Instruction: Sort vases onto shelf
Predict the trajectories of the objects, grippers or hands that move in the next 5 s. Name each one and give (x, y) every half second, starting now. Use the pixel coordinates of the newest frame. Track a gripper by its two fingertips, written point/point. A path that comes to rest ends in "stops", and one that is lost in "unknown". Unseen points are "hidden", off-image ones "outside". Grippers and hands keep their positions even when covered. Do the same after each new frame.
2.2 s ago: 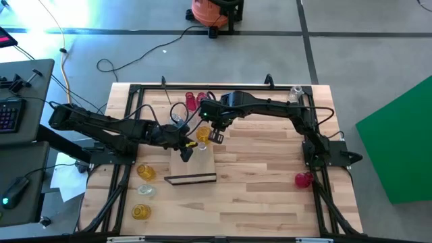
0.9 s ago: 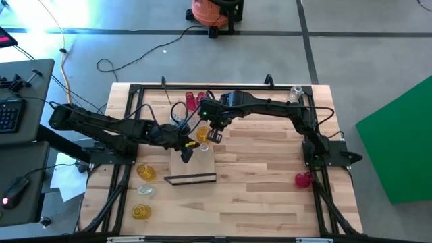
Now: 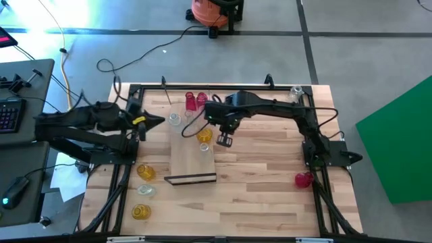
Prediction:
robot's left gripper: (165, 120)/(165, 120) (153, 133)/(153, 133) (150, 141)/(150, 141) (150, 140)/(150, 140) (152, 127)/(152, 127) (152, 127)/(152, 127) (152, 129)/(152, 129) stops
robot's right gripper: (225, 130)/(225, 130) (235, 157)/(235, 157) (257, 188)/(257, 188) (297, 165)/(297, 165) (314, 176)/(314, 176) (306, 175)/(310, 170) (301, 174)/(309, 169) (301, 179)/(309, 175) (301, 182)/(308, 180) (304, 180)/(312, 177) (304, 182)/(309, 180)

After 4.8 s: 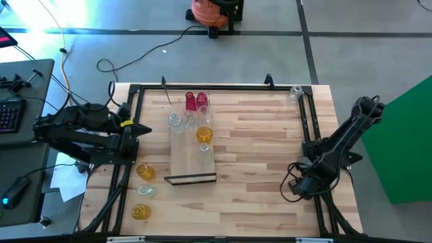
red bulb vase: hidden hidden (268, 163) (251, 153) (222, 135) (193, 117) (178, 118) (177, 124) (196, 132) (198, 156) (190, 185)
robot's left gripper: (152, 131)/(152, 131) (152, 131)/(152, 131) (152, 129)/(152, 130) (146, 130)/(146, 130) (142, 124)/(142, 124) (142, 121)/(142, 121) (142, 123)/(142, 123) (142, 121)/(142, 121) (143, 124)/(143, 124) (152, 131)/(152, 131) (150, 131)/(150, 131)
robot's right gripper: (302, 186)/(309, 183) (305, 183)/(306, 182) (285, 175)/(286, 174) (252, 145)/(253, 144) (223, 117)/(223, 117) (197, 106)/(197, 106) (187, 121)/(187, 121) (184, 115)/(184, 114) (207, 131)/(207, 131) (207, 151)/(207, 150) (202, 174)/(203, 174)

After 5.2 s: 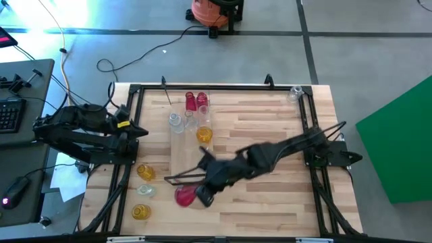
red bulb vase: (187, 195) (198, 203) (208, 209) (210, 204) (212, 201) (215, 201) (218, 201) (215, 207) (213, 202) (212, 206) (215, 209)
robot's left gripper: (149, 133)/(149, 133) (147, 139)/(147, 139) (146, 143)/(146, 143) (137, 131)/(137, 131) (174, 173)/(174, 173) (172, 192)/(172, 192) (177, 199)/(177, 199) (186, 213)/(186, 213) (196, 212)/(196, 212) (207, 211)/(207, 211) (212, 215)/(212, 215)
robot's right gripper: (196, 189)/(196, 189) (207, 207)/(207, 207) (216, 207)/(217, 206) (213, 197)/(214, 197) (226, 195)/(226, 195) (227, 196)/(227, 195) (224, 196)/(224, 196) (220, 202)/(220, 201) (219, 197)/(219, 197) (218, 201)/(218, 200) (218, 203)/(218, 202)

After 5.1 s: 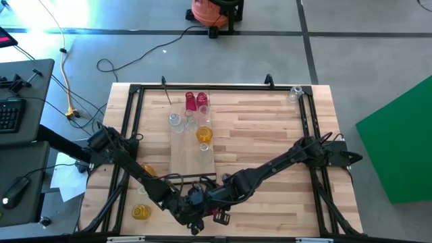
red bulb vase: (215, 210) (216, 211) (216, 211) (214, 211) hidden hidden hidden hidden (215, 200) stops
robot's left gripper: (212, 214)/(212, 214) (212, 210)/(212, 210) (212, 209)/(212, 209) (216, 209)/(216, 209) (212, 217)/(212, 217) (204, 209)/(204, 209) (197, 194)/(197, 194) (199, 194)/(199, 194) (186, 204)/(186, 204) (168, 190)/(168, 190) (157, 180)/(157, 180)
robot's right gripper: (219, 204)/(219, 203) (220, 207)/(220, 206) (219, 207)/(219, 204) (213, 208)/(215, 202) (212, 210)/(214, 204) (224, 195)/(226, 189) (235, 199)/(236, 198) (234, 198)/(234, 198) (235, 193)/(235, 193) (227, 196)/(227, 196) (224, 192)/(224, 192)

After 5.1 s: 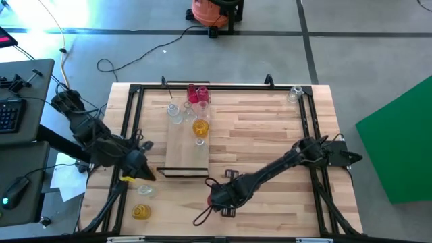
red bulb vase: (214, 200) (212, 200) (205, 200) (196, 199) (195, 196) (192, 197) (189, 199) stops
robot's right gripper: (224, 193)/(224, 193) (221, 200)/(221, 200) (210, 198)/(210, 198) (201, 204)/(201, 204) (200, 206)/(200, 206) (204, 193)/(204, 193) (192, 192)/(192, 192) (195, 199)/(195, 199) (190, 190)/(190, 190) (191, 181)/(191, 181) (193, 175)/(193, 175)

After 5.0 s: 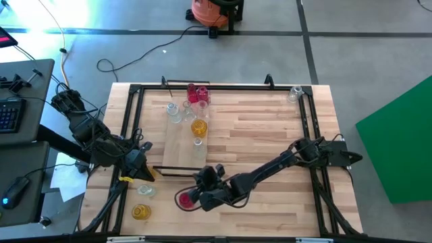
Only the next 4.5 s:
robot's left gripper: (154, 181)/(154, 181) (154, 181)/(154, 181) (154, 181)/(154, 181) (154, 181)/(154, 181) (146, 194)/(146, 194) (167, 208)/(167, 208) (180, 224)/(180, 224) (187, 219)/(187, 219) (187, 208)/(188, 216) (185, 201)/(187, 212)
robot's right gripper: (193, 175)/(193, 175) (195, 173)/(195, 173) (199, 172)/(199, 172) (202, 175)/(202, 175) (208, 191)/(208, 191) (230, 191)/(230, 191) (250, 186)/(250, 186) (258, 194)/(258, 194) (262, 197)/(262, 197) (262, 197)/(262, 197)

